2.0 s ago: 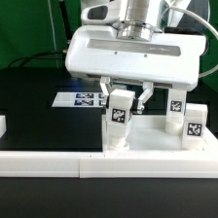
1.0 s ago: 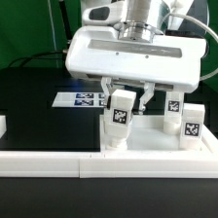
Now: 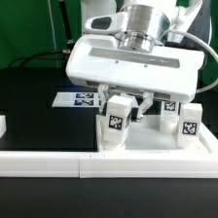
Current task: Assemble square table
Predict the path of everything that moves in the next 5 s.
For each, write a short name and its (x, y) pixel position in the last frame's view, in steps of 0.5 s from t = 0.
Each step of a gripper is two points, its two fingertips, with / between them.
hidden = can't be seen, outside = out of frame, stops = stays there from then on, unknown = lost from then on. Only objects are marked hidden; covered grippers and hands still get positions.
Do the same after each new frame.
white table leg: (117, 124) (112, 125) (112, 125) (112, 125) (112, 125) (112, 125) (112, 125) (111, 125) (112, 125) (116, 125) (118, 125)
white square tabletop with legs: (152, 136) (152, 136) (152, 136) (152, 136) (152, 136) (152, 136) (152, 136) (152, 136) (153, 136) (157, 137) (159, 137)
gripper: (112, 115)/(131, 118) (99, 113)/(141, 122) (98, 113)/(141, 121) (68, 72)/(115, 73) (83, 85)/(130, 84) (82, 90)/(128, 89) (85, 105)/(129, 106) (89, 112)/(130, 114) (100, 112)/(117, 115) (109, 111)/(117, 116) (114, 109)/(113, 115)

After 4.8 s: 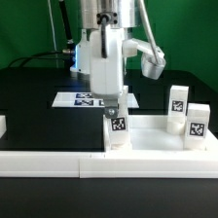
white table leg: (119, 125) (118, 124) (118, 124) (118, 124) (118, 124) (118, 124) (118, 124) (119, 125) (122, 124) (123, 125) (122, 125)
gripper: (113, 110)/(113, 116) (120, 105)/(128, 116) (118, 107)/(144, 116) (101, 111)/(142, 115) (95, 112)/(139, 114) (95, 112)/(140, 110) (103, 112)/(132, 111) (111, 111)/(128, 114) (120, 110)/(122, 114) (126, 110)/(127, 116) (116, 114)/(148, 118)

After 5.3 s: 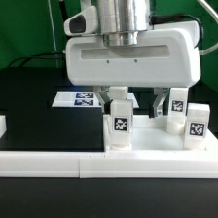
gripper: (112, 114)/(151, 116) (107, 119)/(138, 119) (114, 117)/(128, 120) (122, 116)/(119, 123) (122, 114)/(133, 125) (109, 115)/(141, 123) (104, 118)/(137, 121) (112, 118)/(127, 121) (117, 118)/(117, 124) (121, 117)/(113, 124) (121, 117)/(133, 126)

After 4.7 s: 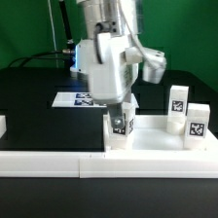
gripper: (125, 115)/(122, 125) (118, 117)/(135, 126) (107, 119)/(138, 122) (112, 119)/(126, 122) (124, 118)/(120, 124) (127, 119)/(119, 125) (123, 118)/(130, 129) (108, 120)/(140, 126) (108, 124)/(141, 127) (116, 123)/(129, 127) (124, 121)/(125, 128)

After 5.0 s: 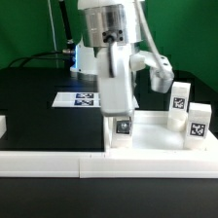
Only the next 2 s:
gripper: (124, 121)/(125, 128) (127, 122)/(119, 130) (125, 121)/(116, 129) (141, 88)/(124, 100) (150, 69)/(134, 80)

